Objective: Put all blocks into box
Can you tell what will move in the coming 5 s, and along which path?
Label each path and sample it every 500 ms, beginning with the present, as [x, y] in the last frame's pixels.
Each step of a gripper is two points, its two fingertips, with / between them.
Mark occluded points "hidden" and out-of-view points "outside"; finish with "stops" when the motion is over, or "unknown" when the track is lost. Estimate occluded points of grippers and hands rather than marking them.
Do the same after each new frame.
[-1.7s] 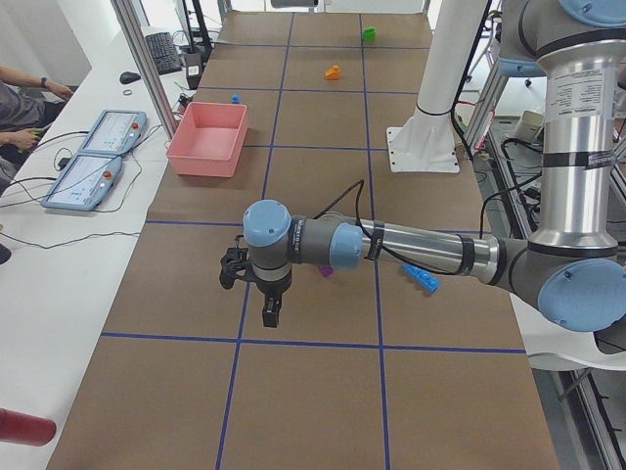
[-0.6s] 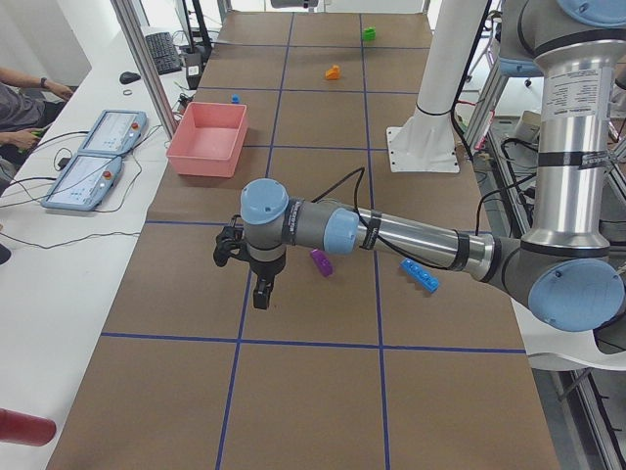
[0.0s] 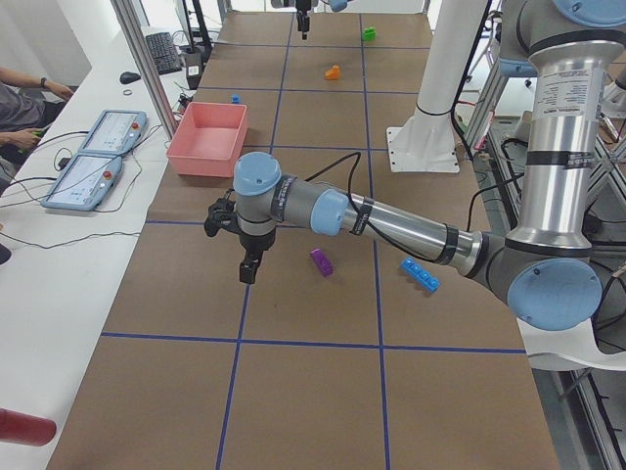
orange block: [333, 72] [333, 72] [333, 72] [333, 72] [332, 72] [314, 56] [295, 40] [279, 43] [263, 53] [247, 63] [233, 72]
robot's left gripper: [250, 280]/[263, 250] [249, 277]/[262, 248] [249, 276]/[263, 247] [250, 277]/[264, 248] [251, 270]/[264, 241] [261, 255]/[276, 228] [287, 247]/[305, 225] [306, 253]/[326, 236] [312, 260]/[332, 245] [309, 269]/[330, 253] [311, 273]/[331, 258]
robot's right gripper: [305, 41]/[301, 33] [316, 67]/[313, 59] [330, 74]/[326, 65] [337, 76]/[333, 67] [337, 72]/[336, 69] [326, 55]/[325, 52] [303, 39]/[302, 37] [283, 31]/[281, 29] [271, 48]/[268, 46] [254, 64]/[251, 61] [234, 74]/[231, 70]

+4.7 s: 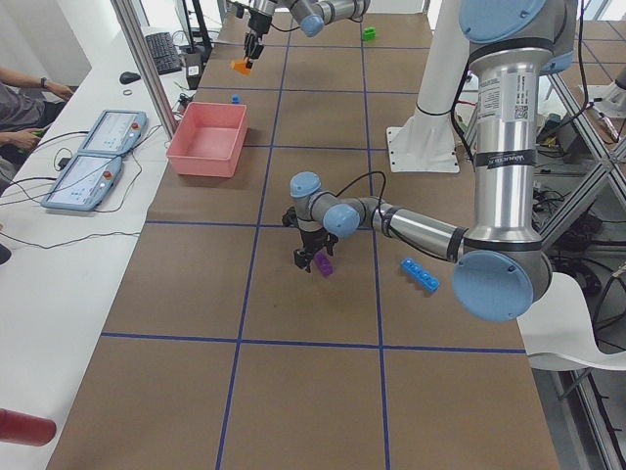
orange block: [241, 67] [228, 76] [216, 85] [204, 94] [214, 118] [221, 136] [222, 142] stops
purple block: [321, 261] [324, 253] [326, 245] [329, 236] [324, 221] [297, 181] [267, 146] [240, 121] [219, 107] [209, 114] [200, 121]
robot's left gripper: [309, 271]/[329, 256] [312, 273]/[332, 258] [321, 267]/[328, 261] [327, 246]/[333, 239] [327, 229]/[333, 221] [306, 198]/[311, 190] [280, 151]/[283, 142] [245, 120]/[247, 111] [221, 109]/[222, 100] [205, 113]/[205, 105] [201, 127]/[201, 120]
robot's right gripper: [246, 68]/[244, 65] [228, 77]/[226, 73] [219, 82]/[217, 78] [209, 92]/[208, 87] [218, 112]/[217, 107] [218, 107]/[216, 95] [223, 74]/[222, 62] [236, 57]/[233, 43] [238, 64]/[233, 51] [237, 84]/[234, 73] [239, 94]/[236, 83]

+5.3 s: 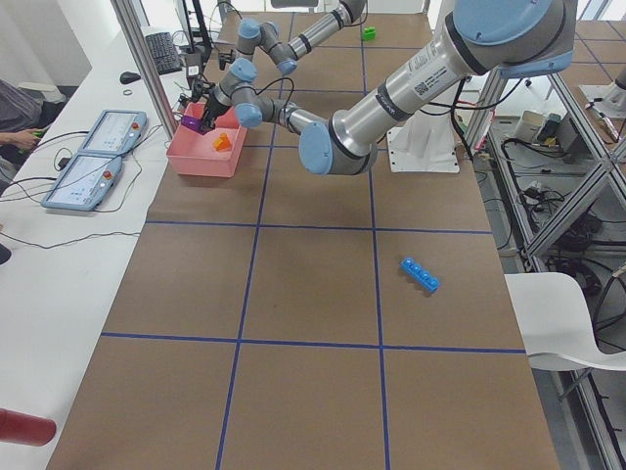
purple block: [195, 124] [202, 140] [207, 151] stops
small blue block: hidden hidden hidden hidden hidden hidden hidden [217, 92] [219, 101] [222, 117] [225, 131]
robot's left gripper: [200, 130]/[201, 123] [202, 132]/[202, 123] [204, 131]/[206, 113] [211, 115]/[213, 94] [231, 132]/[233, 111] [265, 168]/[270, 148] [298, 219]/[307, 199] [318, 250]/[331, 230] [338, 272]/[354, 251] [367, 273]/[380, 251] [393, 266]/[404, 245]
robot's right gripper: [238, 100]/[235, 89] [236, 105]/[233, 94] [236, 106]/[234, 96] [233, 104]/[233, 99] [226, 91]/[226, 87] [219, 68]/[219, 64] [216, 68]/[215, 64] [216, 98]/[215, 93] [213, 109]/[213, 104] [210, 105]/[213, 94] [221, 80]/[226, 70]

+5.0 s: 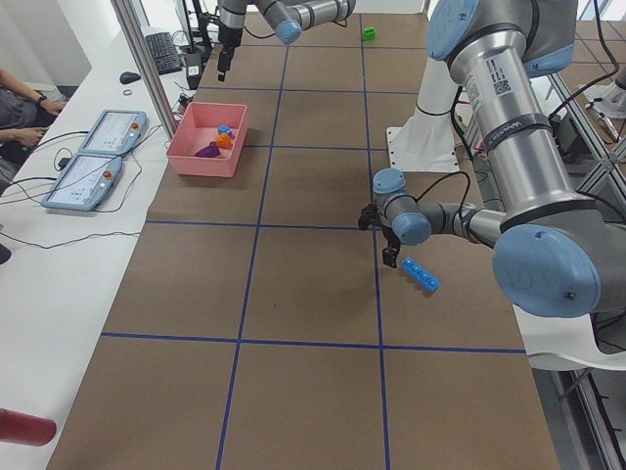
long blue block: [420, 275] [420, 275] [420, 275] [422, 263] [424, 250] [425, 236] [418, 212] [376, 180] [341, 153] [317, 133] [304, 123]
robot's left gripper: [392, 266]/[403, 245] [406, 273]/[418, 252] [414, 276]/[425, 256] [413, 279]/[424, 261] [418, 270]/[422, 263] [421, 243]/[424, 235] [411, 213]/[413, 204] [380, 190]/[382, 180] [332, 154]/[333, 146] [313, 139]/[315, 130] [300, 133]/[302, 125]
robot's right gripper: [220, 81]/[225, 71] [240, 62]/[247, 51] [261, 49]/[266, 36] [272, 42]/[275, 28] [274, 34]/[276, 20] [281, 25]/[280, 12] [303, 27]/[299, 15] [323, 32]/[318, 21] [345, 31]/[338, 22] [361, 33]/[355, 24] [368, 35]/[361, 28]

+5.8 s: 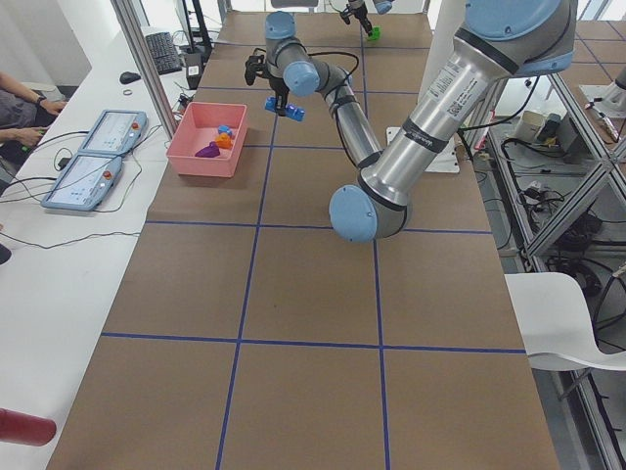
long blue block: [285, 109] [243, 98] [216, 104] [196, 116] [207, 136] [215, 153] [215, 153] [215, 153] [215, 153] hidden hidden
green block: [373, 33] [372, 20] hidden hidden hidden hidden [258, 3] [243, 41] [231, 75] [226, 103] [230, 127]
robot's left gripper: [277, 111]/[278, 103] [248, 103]/[249, 95] [207, 108]/[208, 101] [194, 120]/[196, 113] [200, 125]/[205, 109] [189, 124]/[193, 105] [179, 148]/[183, 128] [170, 179]/[176, 159] [167, 194]/[175, 174] [179, 211]/[189, 191] [187, 217]/[198, 196]
robot's right gripper: [372, 32]/[370, 30] [372, 23]/[370, 20] [351, 3]/outside outside outside outside outside [236, 39]/[236, 37] [222, 82]/[222, 79] [220, 99]/[221, 95] [215, 96]/[218, 86]

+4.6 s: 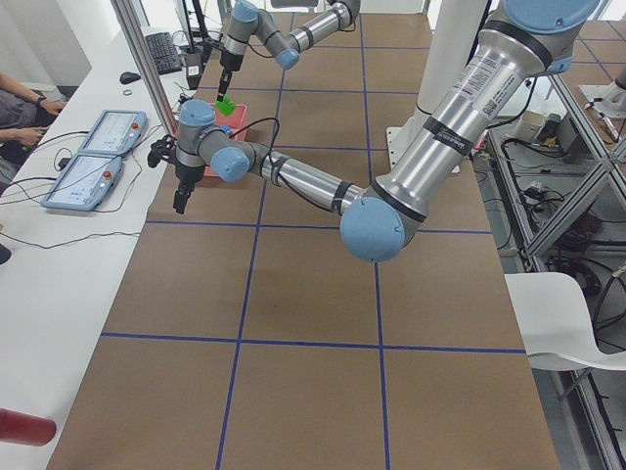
green block: [225, 106] [231, 130] stops
robot's left gripper: [181, 212]/[190, 192] [189, 218]/[200, 197] [223, 235]/[234, 213] [249, 252]/[264, 231] [250, 277]/[264, 251] [248, 308]/[259, 277] [258, 337]/[267, 303] [264, 341]/[270, 307] [272, 325]/[277, 290] stops
robot's right gripper: [219, 100]/[220, 96] [214, 94]/[218, 84] [226, 72]/[228, 61] [259, 45]/[255, 32] [279, 22]/[274, 12] [290, 18]/[288, 9] [299, 13]/[299, 5] [301, 10]/[301, 3] [301, 8]/[302, 2] [307, 6]/outside [311, 5]/outside

